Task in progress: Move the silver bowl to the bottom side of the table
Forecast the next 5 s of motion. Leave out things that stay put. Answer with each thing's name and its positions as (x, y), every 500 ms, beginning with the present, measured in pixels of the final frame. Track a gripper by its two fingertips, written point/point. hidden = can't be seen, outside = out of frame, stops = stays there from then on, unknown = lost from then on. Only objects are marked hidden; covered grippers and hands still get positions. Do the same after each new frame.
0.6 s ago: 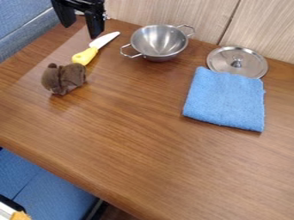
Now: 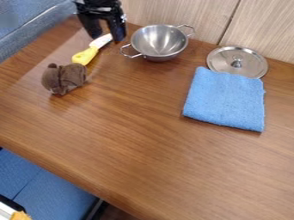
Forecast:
silver bowl with two handles: (159, 43) (159, 43) (158, 44) (158, 44) (149, 49) (139, 55) (121, 87) (109, 113) (108, 116) (104, 115) (103, 114)
black robot gripper: (96, 37)/(119, 41) (109, 41)/(126, 43) (121, 45)/(132, 45) (134, 49)/(139, 47) (127, 54)/(131, 51) (115, 59)/(119, 56) (97, 86)/(102, 83) (88, 110)/(92, 107) (82, 110)/(92, 110) (67, 95)/(91, 105) (69, 66)/(96, 86)

